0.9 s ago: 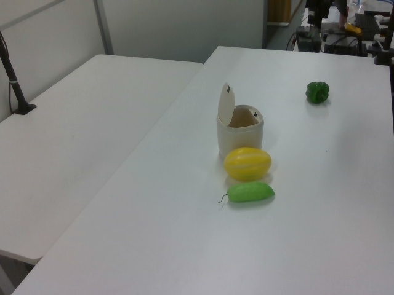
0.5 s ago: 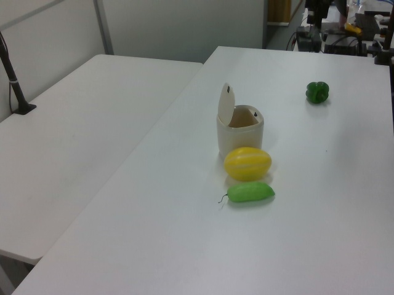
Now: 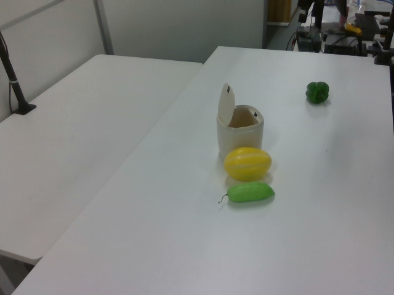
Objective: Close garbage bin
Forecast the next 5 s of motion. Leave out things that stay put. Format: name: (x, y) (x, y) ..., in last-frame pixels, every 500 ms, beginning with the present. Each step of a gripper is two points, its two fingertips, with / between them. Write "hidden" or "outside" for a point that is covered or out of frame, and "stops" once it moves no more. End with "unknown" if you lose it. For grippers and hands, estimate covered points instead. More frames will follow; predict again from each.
gripper: (315, 17)/(303, 22) (307, 23)/(303, 26) (302, 25)/(302, 25) (299, 25)/(299, 25) (290, 34)/(290, 34) (280, 46)/(280, 46) (276, 52)/(276, 52) (261, 59)/(261, 59) (234, 69)/(234, 69) (218, 80)/(218, 80) (224, 88)/(224, 88)

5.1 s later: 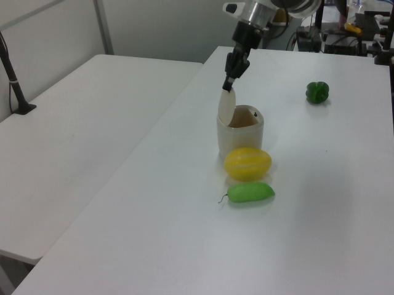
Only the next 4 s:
white garbage bin lid: (227, 104) (233, 106) (238, 111) (239, 116) stops
gripper: (225, 90)/(225, 90) (239, 96)/(239, 96) (248, 104)/(248, 104) (251, 114)/(251, 114) (251, 116)/(251, 116) (251, 98)/(252, 98) (281, 67)/(281, 68) (307, 45)/(305, 48) (330, 21)/(323, 28)

